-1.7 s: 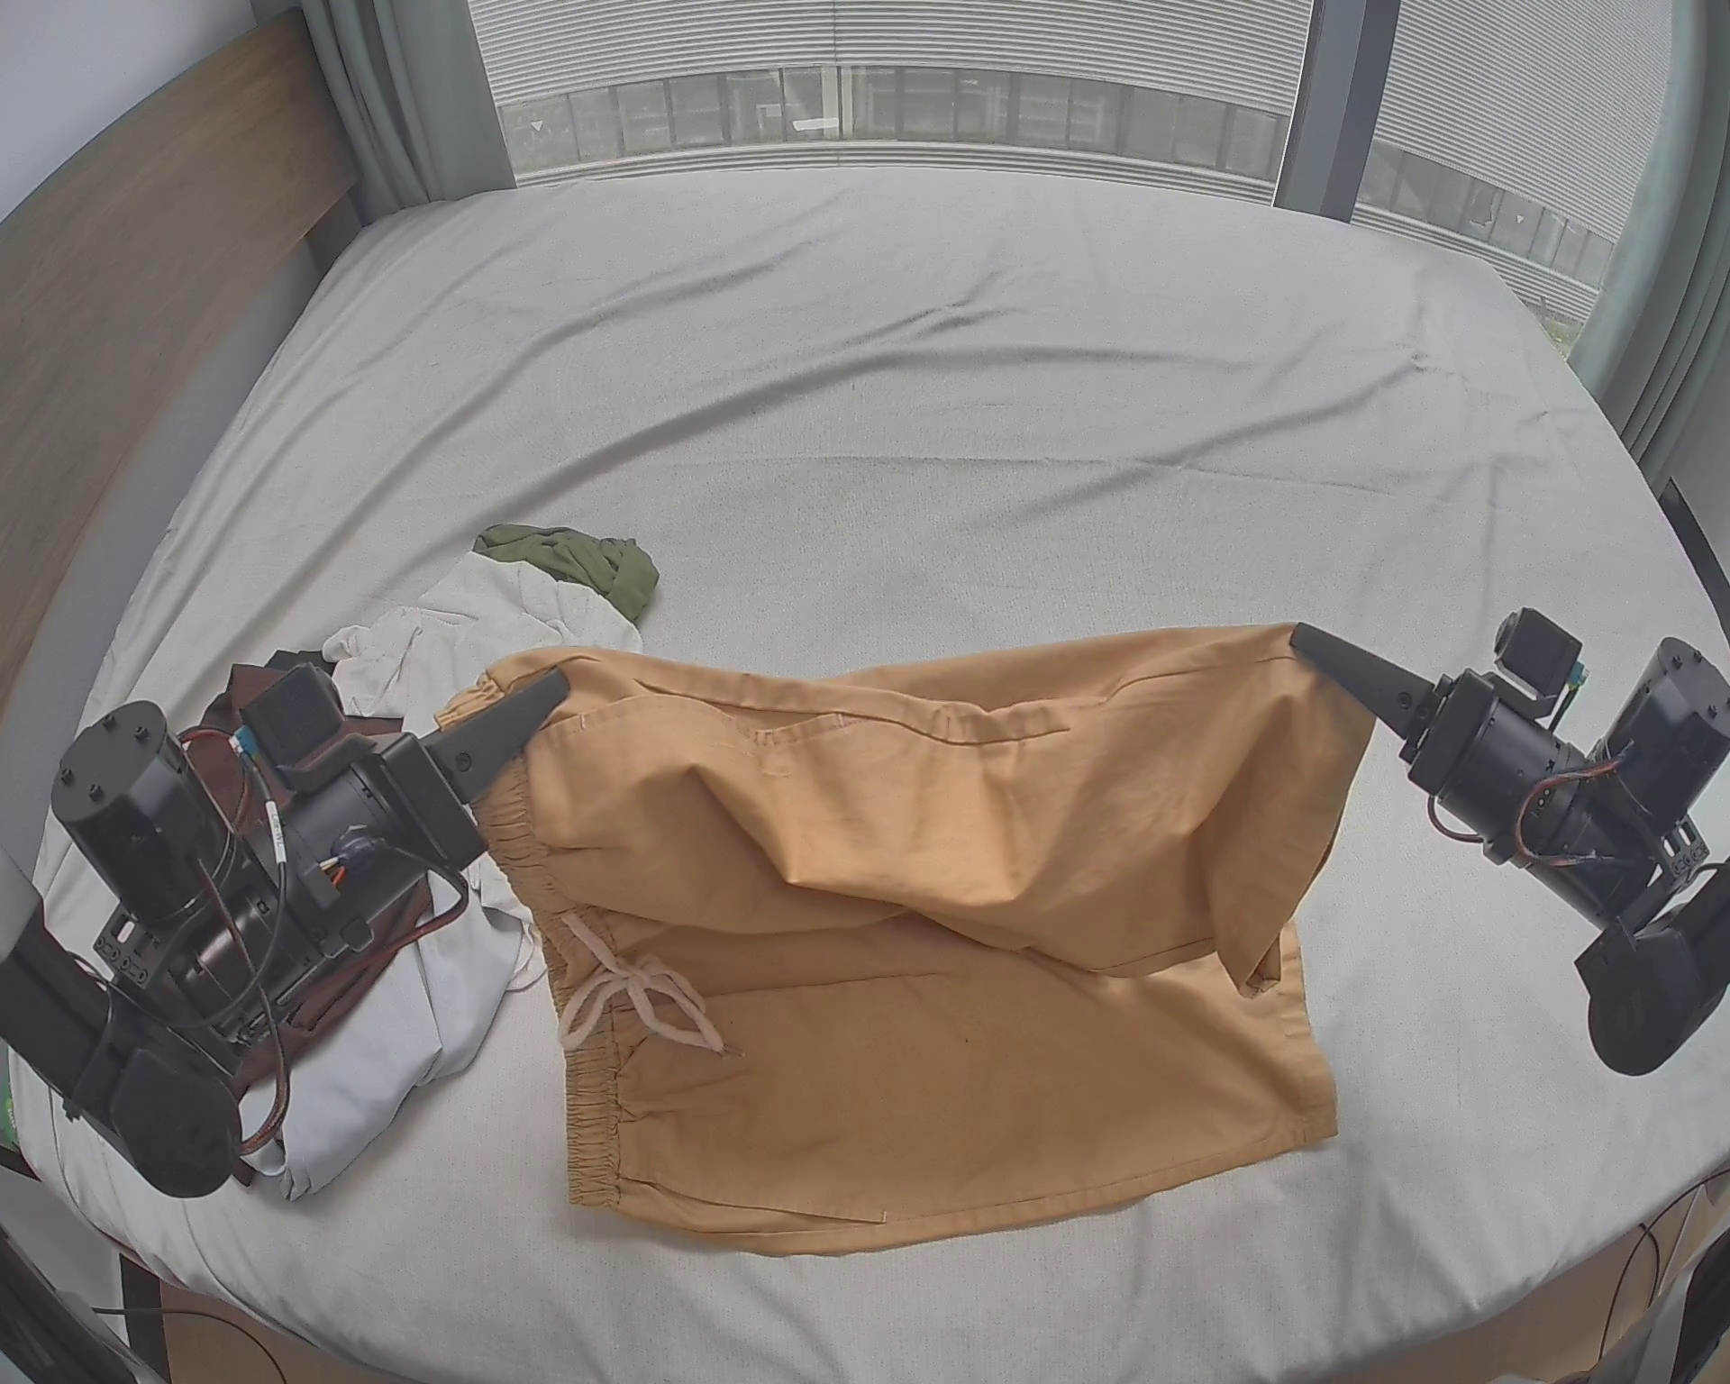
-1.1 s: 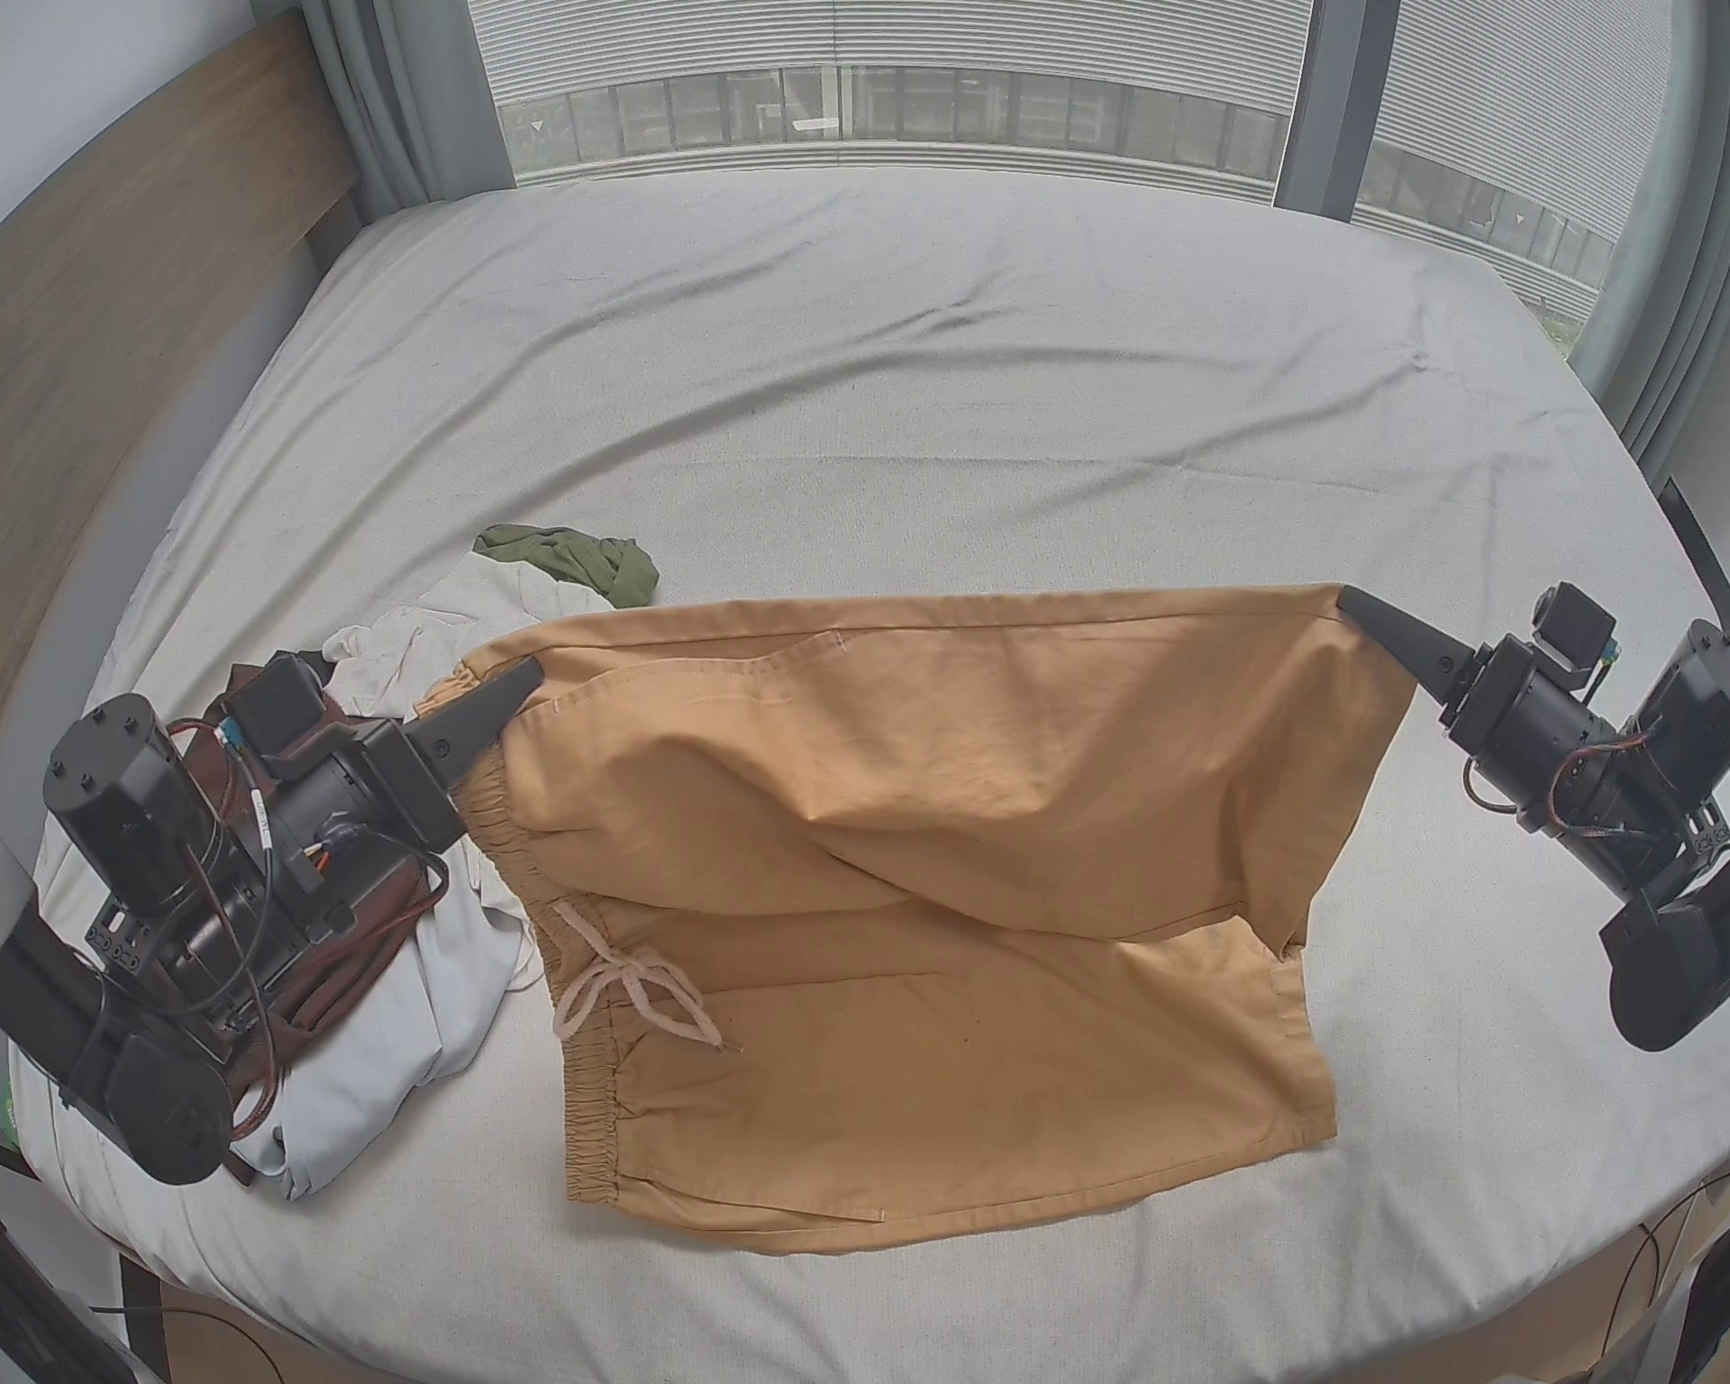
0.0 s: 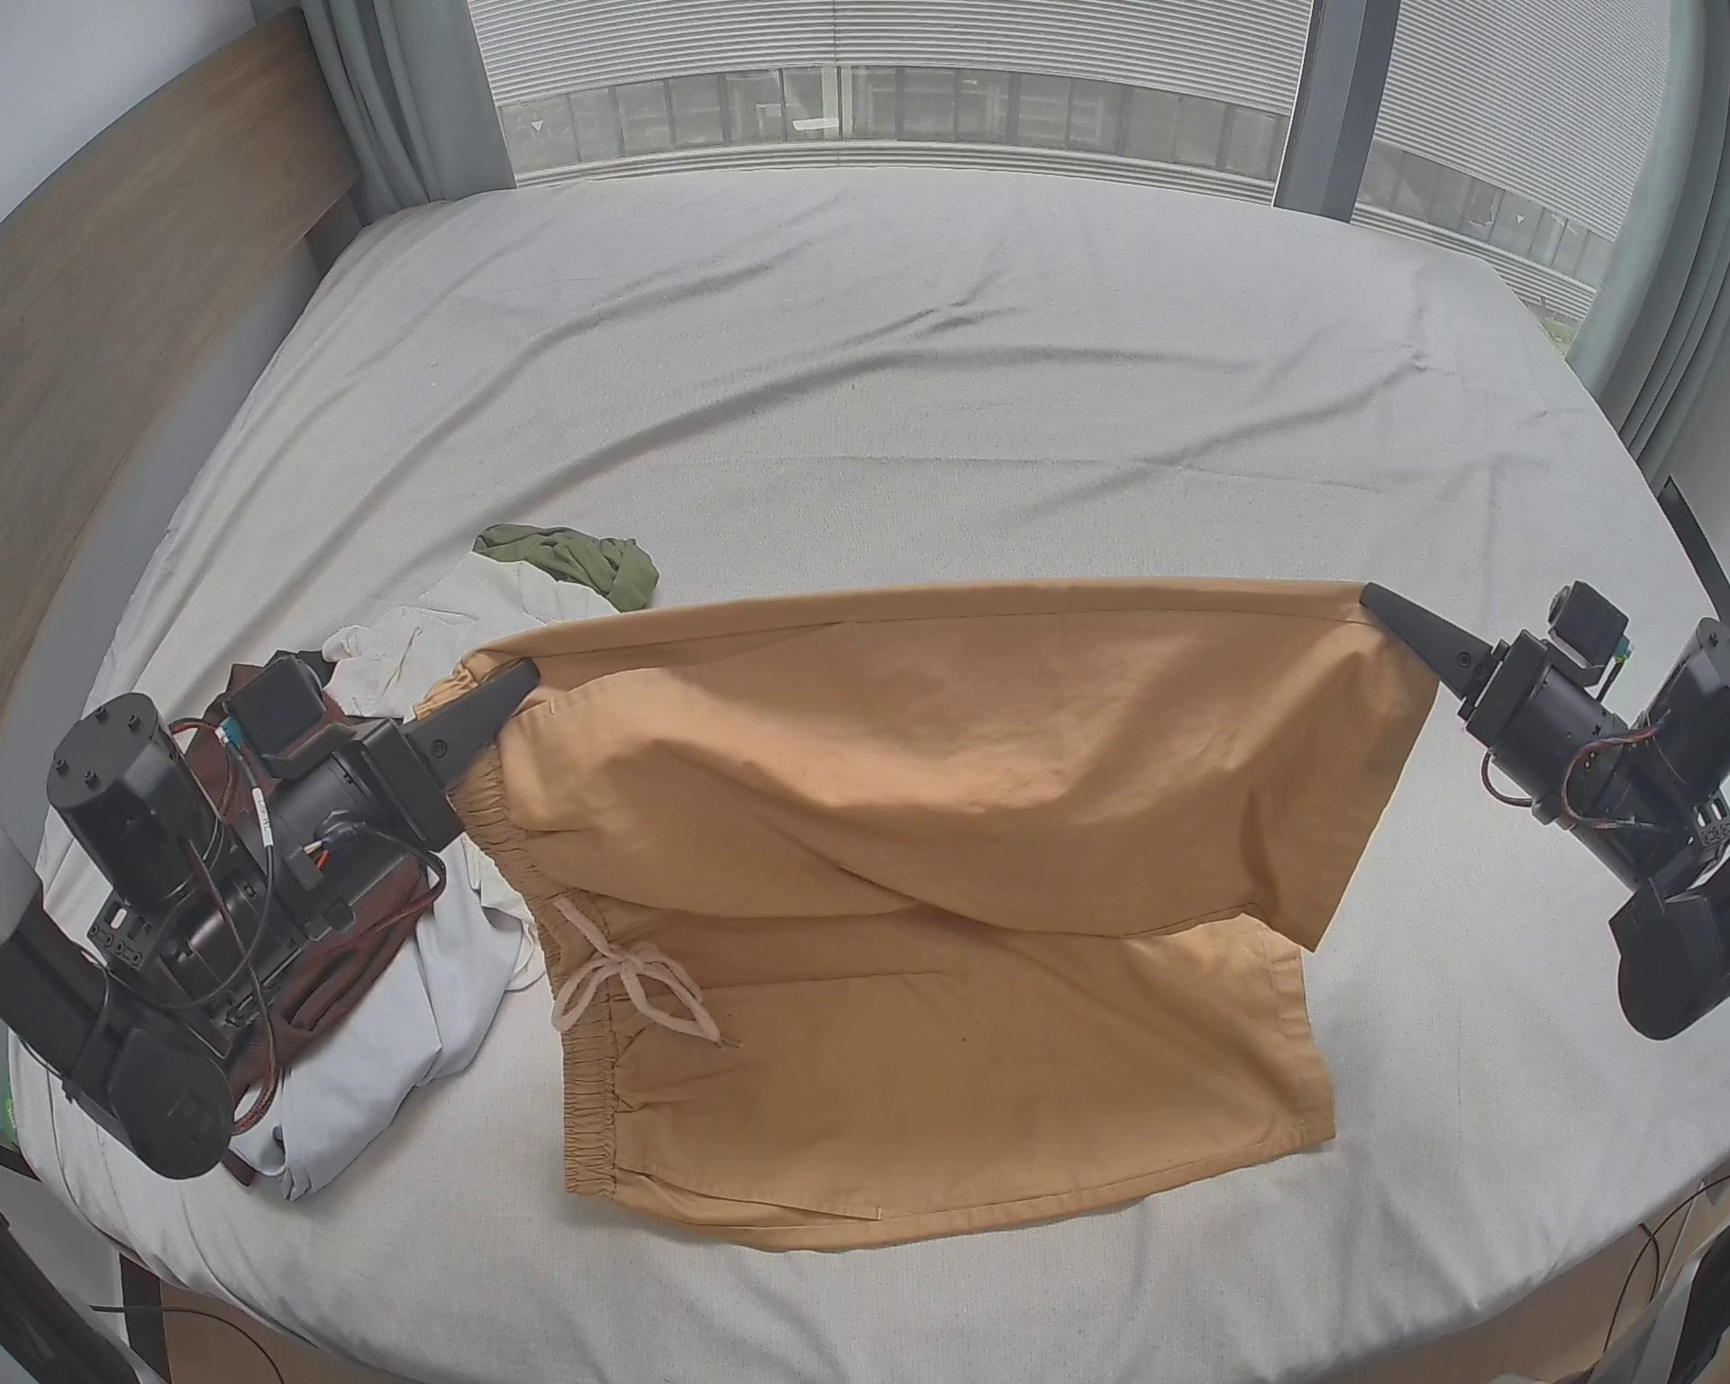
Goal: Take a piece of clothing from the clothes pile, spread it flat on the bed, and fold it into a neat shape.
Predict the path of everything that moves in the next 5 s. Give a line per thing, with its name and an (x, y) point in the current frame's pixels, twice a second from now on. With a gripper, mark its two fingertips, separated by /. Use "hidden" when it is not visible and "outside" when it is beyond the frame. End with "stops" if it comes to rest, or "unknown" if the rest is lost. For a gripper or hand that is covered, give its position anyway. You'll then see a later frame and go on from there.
robot's left gripper: (519, 667)/(523, 666) (531, 654)/(535, 653) (558, 648)/(563, 647) (563, 613)/(568, 611) (561, 613)/(565, 610) (563, 625)/(568, 622) (565, 628)/(578, 621) (549, 661)/(630, 619) (531, 727)/(615, 689) (482, 883)/(572, 891) (502, 1032)/(589, 1055)
robot's right gripper: (1376, 582)/(1377, 583) (1339, 561)/(1340, 563) (1307, 567)/(1308, 569) (1275, 541)/(1277, 542) (1260, 517)/(1262, 519) (1244, 505)/(1246, 507) (1247, 516)/(1250, 519) (1232, 532)/(1273, 562) (1265, 629)/(1309, 651) (1293, 699)/(1345, 701) (1278, 753)/(1338, 741)

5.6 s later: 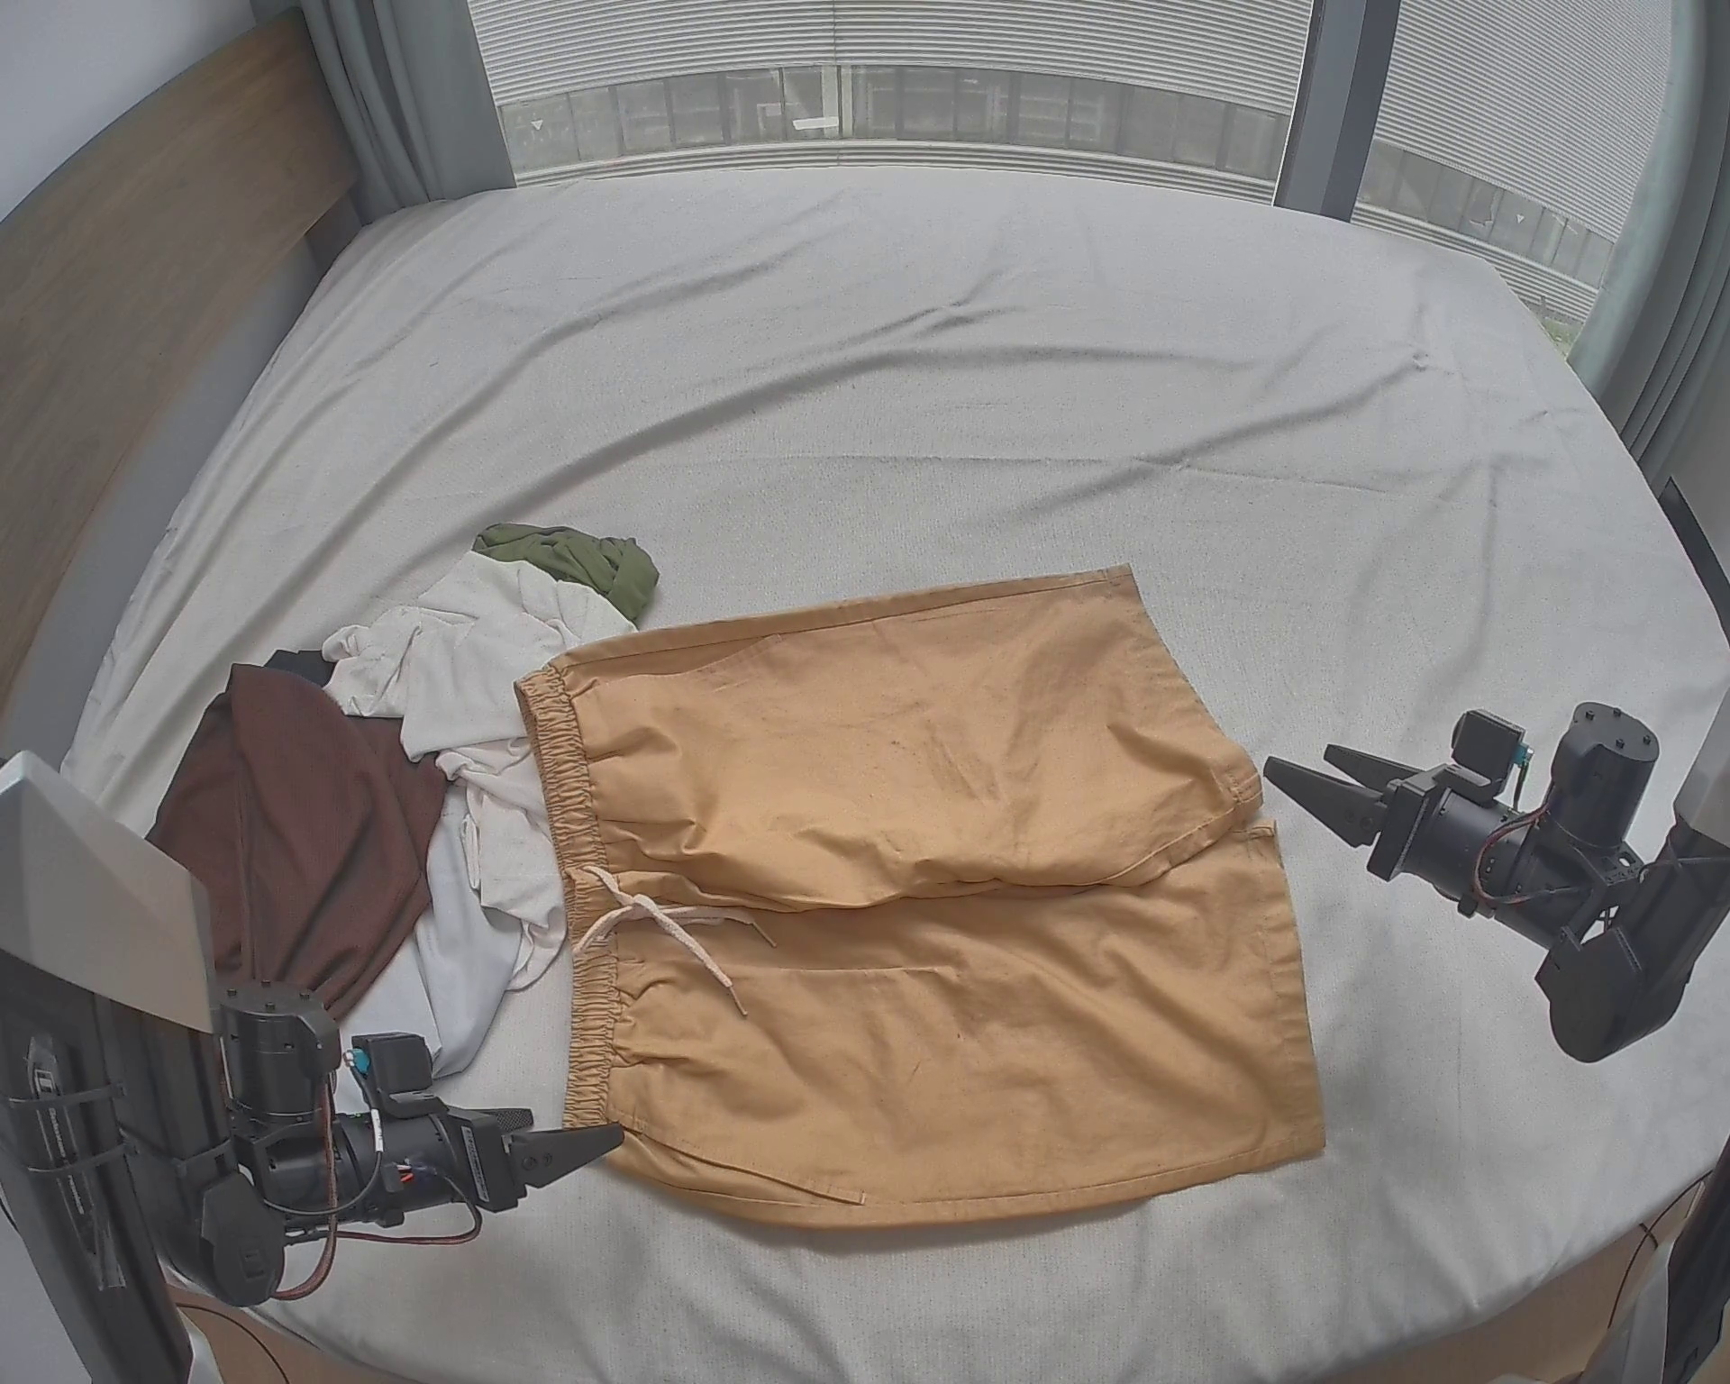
robot's left gripper: (532, 1115)/(618, 1133) (562, 1125)/(649, 1142) (606, 1129)/(612, 1131) (594, 1114)/(599, 1115) (595, 1110)/(601, 1111) (597, 1113)/(603, 1114) (598, 1114)/(603, 1115) (593, 1126)/(599, 1127) (568, 1163)/(574, 1165) (573, 1131)/(578, 1133) (580, 1039)/(585, 1040)
robot's right gripper: (1274, 756)/(1333, 744) (1273, 756)/(1332, 743) (1277, 787)/(1337, 777) (1281, 952)/(1348, 933) (1276, 1086)/(1344, 1066) (1260, 1130)/(1329, 1109) (1259, 1129)/(1312, 1115) (1282, 1127)/(1286, 1126) (1273, 1153)/(1277, 1152) (1271, 1081)/(1274, 1079) (1284, 997)/(1287, 995)

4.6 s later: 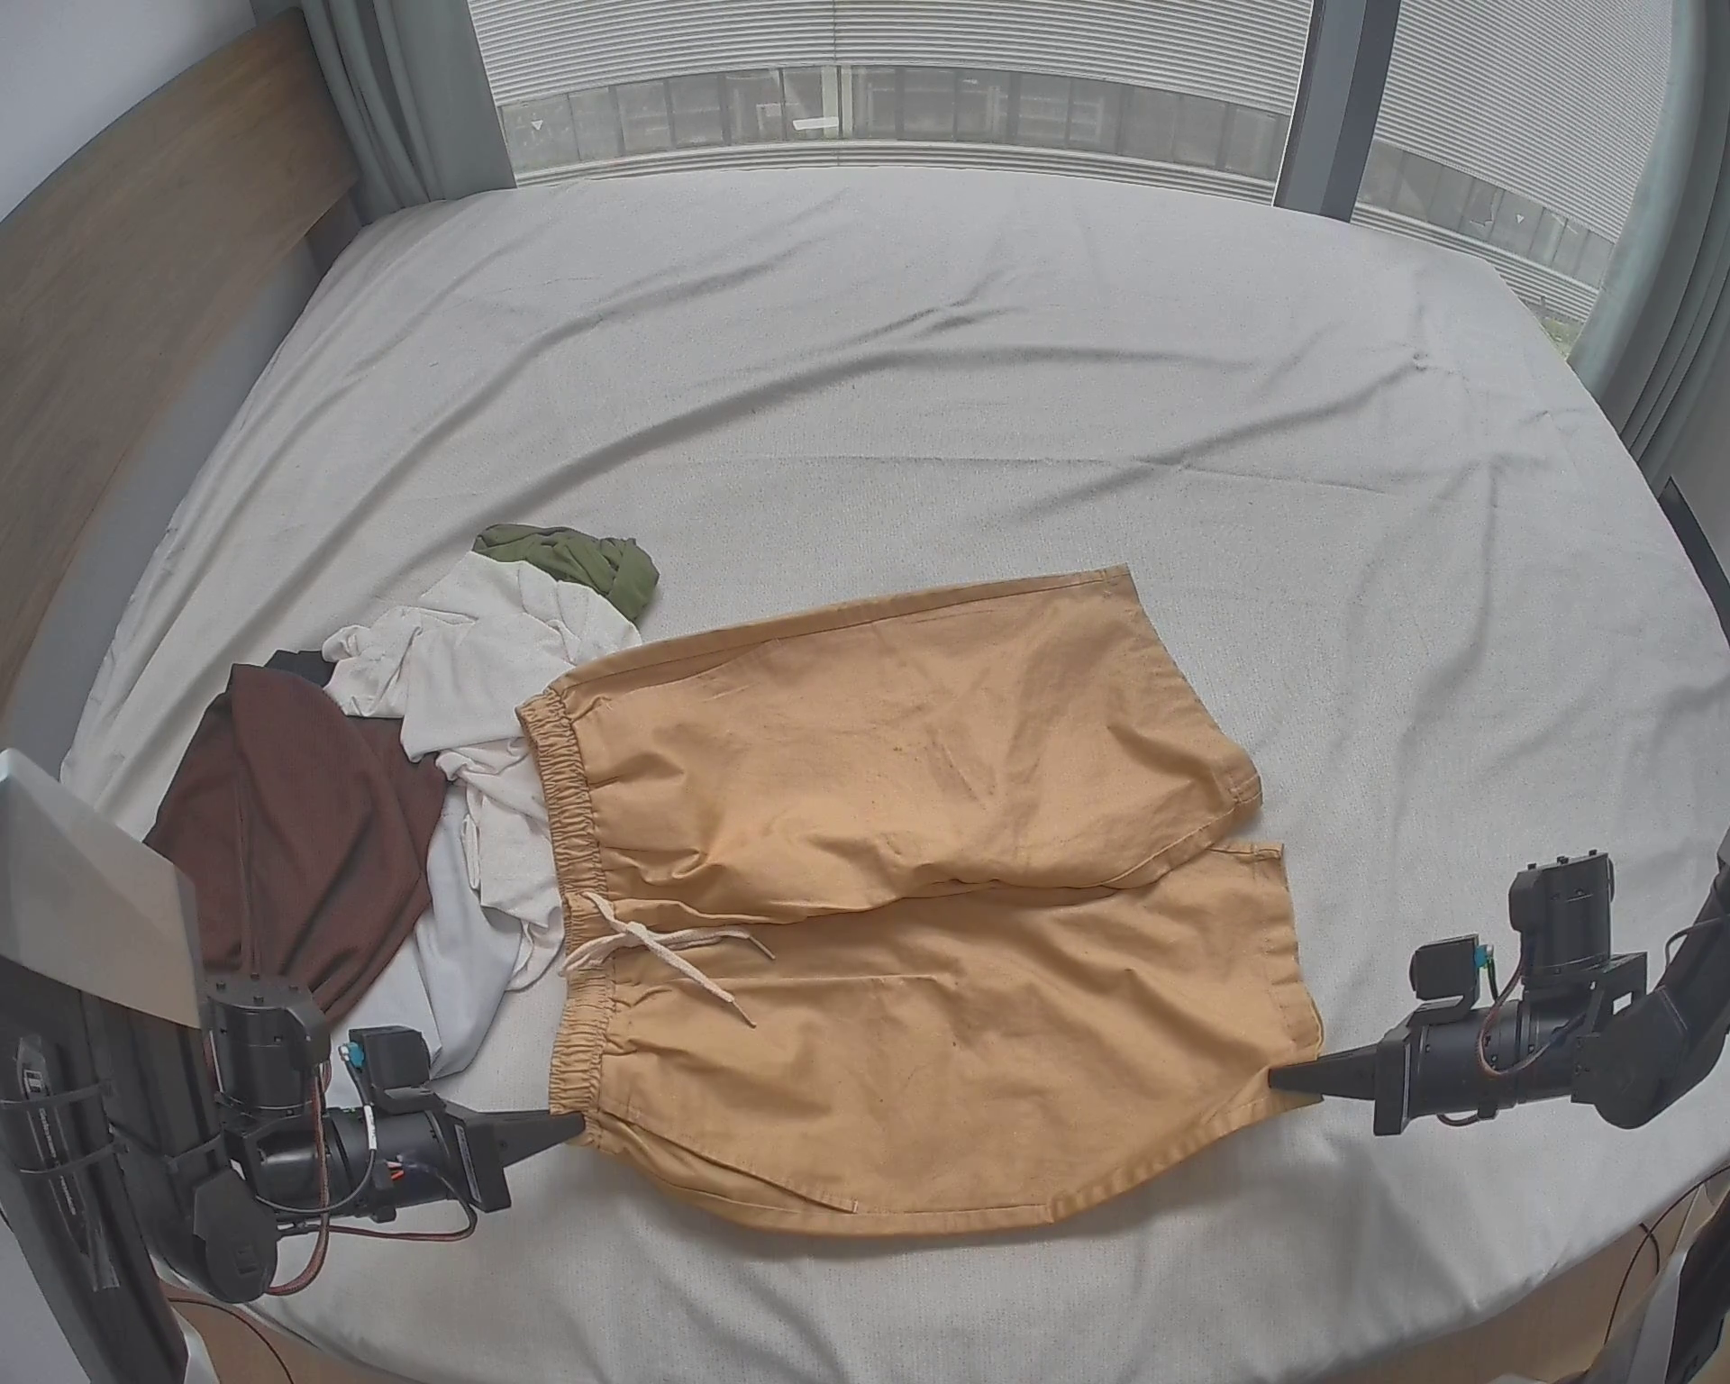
tan drawstring shorts: (919, 906) (919, 866) (919, 827) (916, 793) (917, 771) (920, 763) (925, 755) (925, 748) (923, 733) stops
robot's left gripper: (573, 1107)/(579, 1108) (579, 1022)/(583, 1022) (562, 908)/(565, 908) (511, 829)/(514, 827) (493, 808)/(497, 807) (513, 795)/(517, 793) (513, 772)/(517, 770) (513, 765)/(517, 762) (513, 739)/(517, 736) (531, 726)/(535, 722) (520, 738)/(553, 708)
robot's right gripper: (1275, 1061)/(1278, 1059) (1286, 975)/(1289, 973) (1298, 847)/(1300, 845) (1302, 838)/(1304, 837) (1332, 757)/(1334, 756) (1308, 664)/(1310, 664) (1271, 572)/(1273, 574) (1241, 554)/(1243, 556) (1204, 515)/(1206, 517) (1184, 538)/(1186, 540) (1176, 537)/(1179, 540)

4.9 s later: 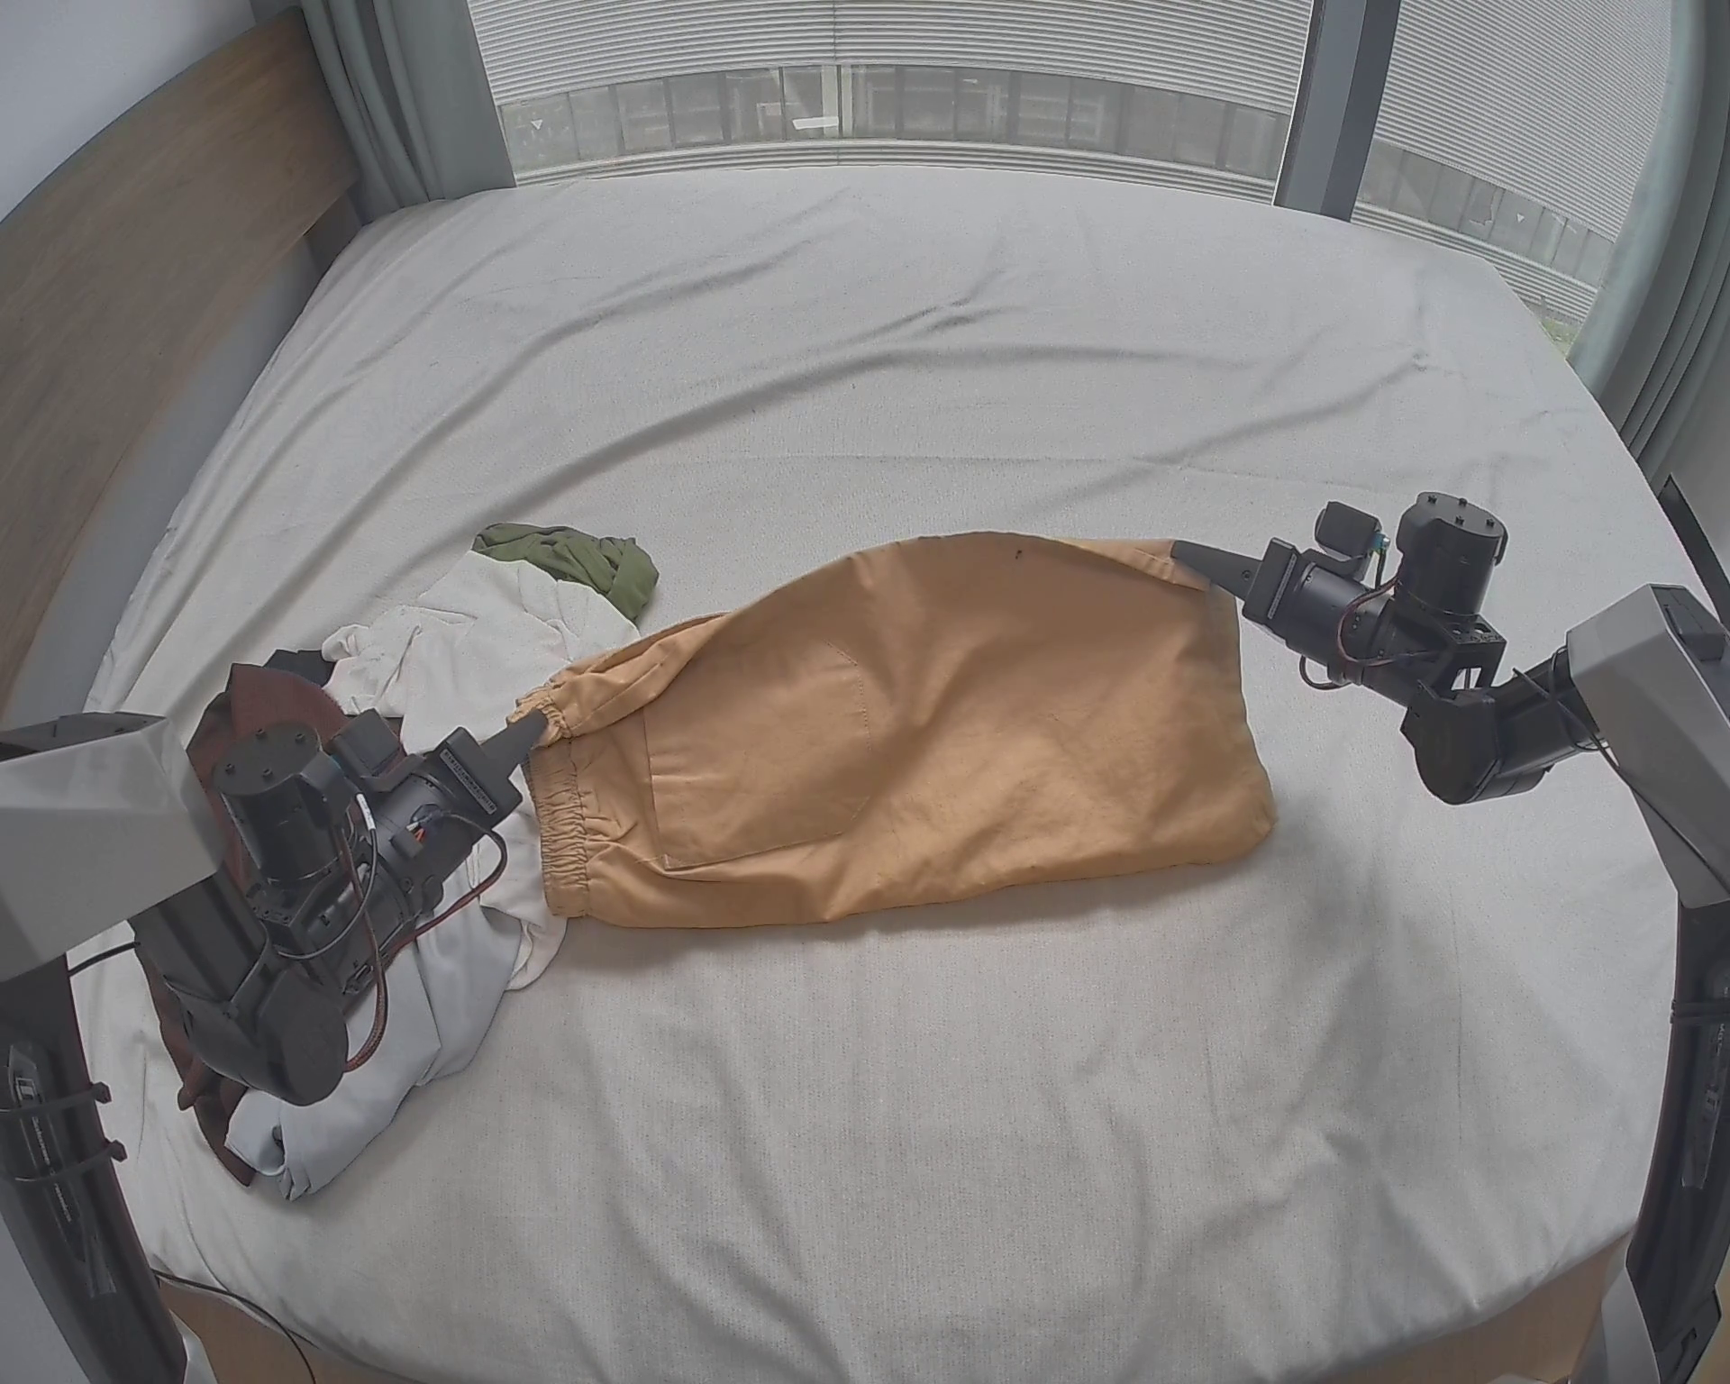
tan drawstring shorts: (916, 735) (900, 754) (900, 754) (900, 754) (900, 754) (900, 754) (900, 754) (900, 754) (900, 754) (901, 756) (912, 774)
robot's left gripper: (530, 726)/(540, 716) (495, 736)/(562, 675) (506, 733)/(573, 674) (522, 769)/(608, 746) (529, 779)/(621, 769) (532, 790)/(625, 780) (532, 793)/(624, 783) (530, 789)/(622, 779) stops
robot's right gripper: (1179, 542)/(1181, 544) (1151, 508)/(1200, 544) (1205, 606)/(1242, 646) (1257, 693)/(1277, 721) (1222, 768)/(1277, 782) (1210, 809)/(1271, 829) (1188, 834)/(1254, 855) (1133, 807)/(1200, 833) (1094, 766)/(1162, 798) (1074, 772)/(1133, 798) (1103, 831)/(1113, 834)

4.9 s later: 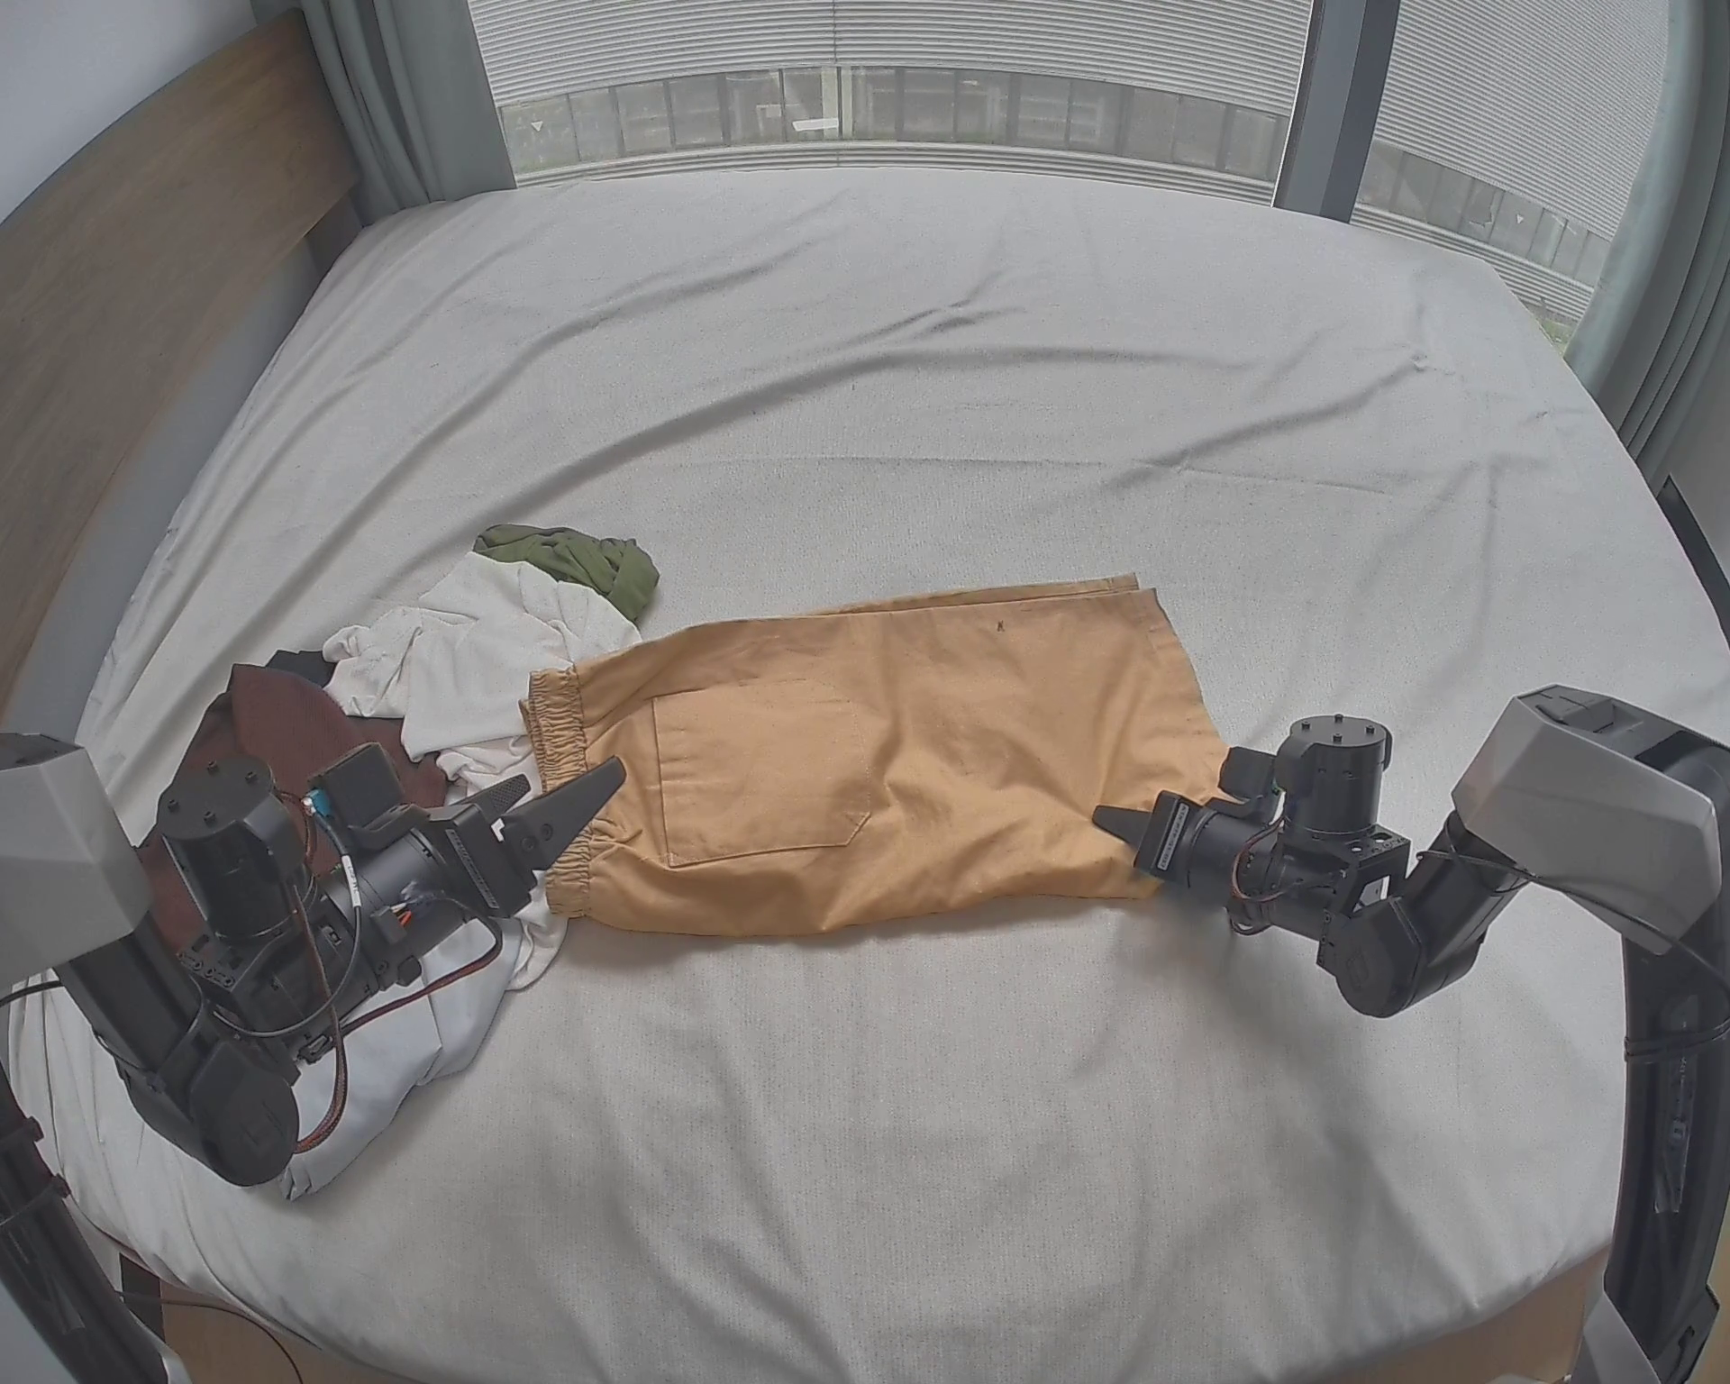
tan drawstring shorts: (905, 765) (936, 810) (972, 857) (1024, 905) (1035, 916) stops
robot's left gripper: (524, 780)/(615, 768) (524, 780)/(615, 768) (525, 782)/(616, 770) (529, 787)/(620, 776) (541, 811)/(634, 802) (547, 826)/(639, 818) (572, 878)/(665, 872) (624, 947)/(715, 933) (658, 985)/(748, 963) (699, 958)/(770, 902) (720, 934)/(780, 865)
robot's right gripper: (1099, 819)/(1108, 822) (1136, 882)/(1146, 884) (1195, 956)/(1206, 956) (1266, 997)/(1276, 997) (1227, 1026)/(1310, 1017) (1169, 1146)/(1257, 1111) (1134, 1036)/(1217, 989) (1103, 884)/(1183, 851) (1119, 853)/(1197, 823) (1129, 843)/(1207, 814) (1134, 835)/(1212, 806)

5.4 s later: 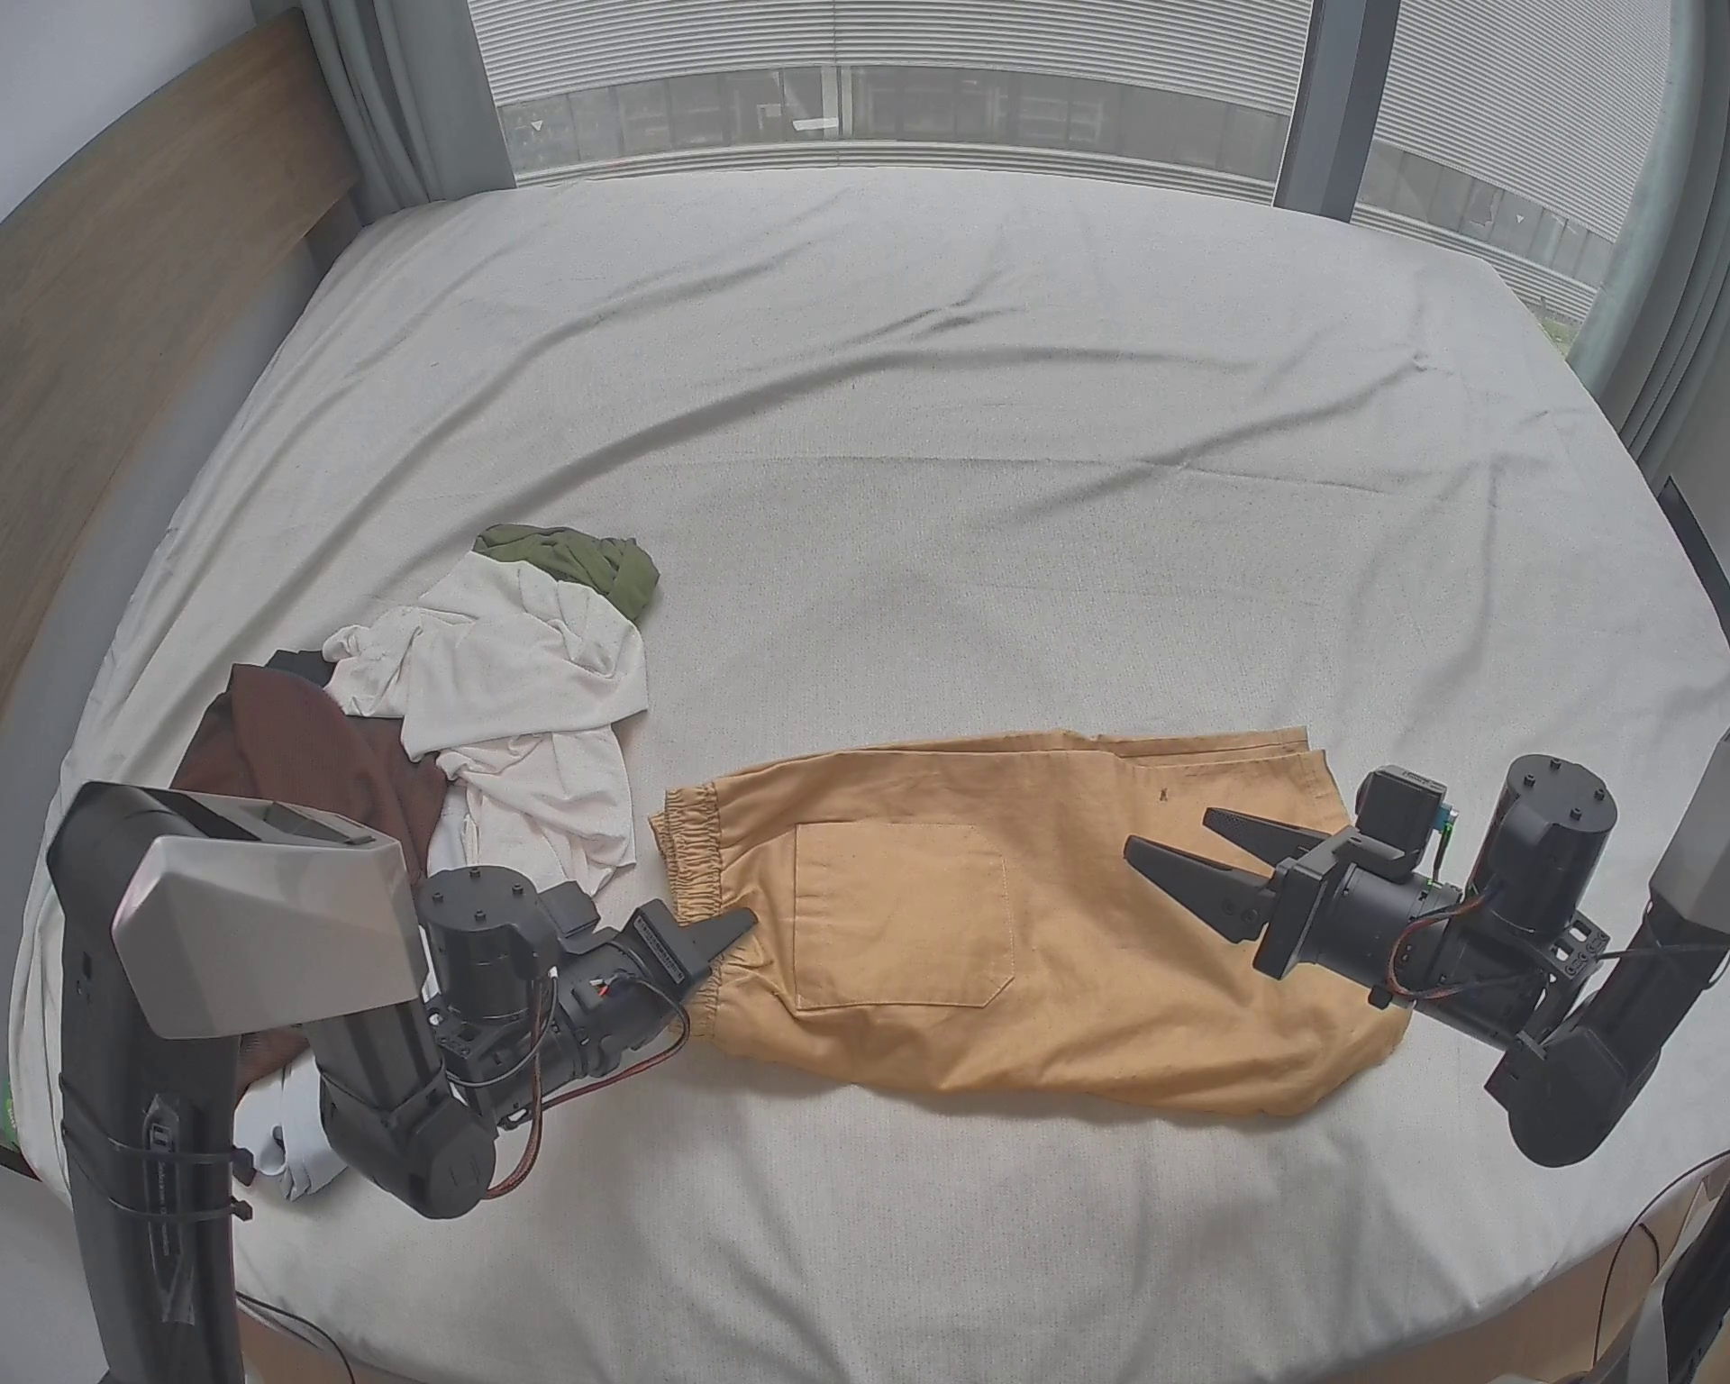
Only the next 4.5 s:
tan drawstring shorts: (1038, 919) (992, 919) (922, 916) (922, 914) (971, 914) (1000, 914) (1027, 912) (1054, 911) (1075, 921) (1089, 933)
robot's left gripper: (740, 926)/(748, 917) (661, 894)/(670, 883) (582, 883)/(590, 872) (628, 874)/(637, 865) (773, 859)/(785, 855) (875, 859)/(890, 858) (937, 853)/(951, 851) (1020, 816)/(1035, 813) (1085, 863)/(1100, 860) (1035, 866)/(1134, 845)
robot's right gripper: (1135, 837)/(1213, 807) (1134, 844)/(1211, 814) (1129, 850)/(1207, 820) (1115, 863)/(1194, 829) (1075, 860)/(1155, 816) (1100, 820)/(1178, 784) (1121, 765)/(1196, 737) (1137, 723)/(1211, 703) (1152, 671)/(1223, 662) (1152, 672)/(1223, 663)

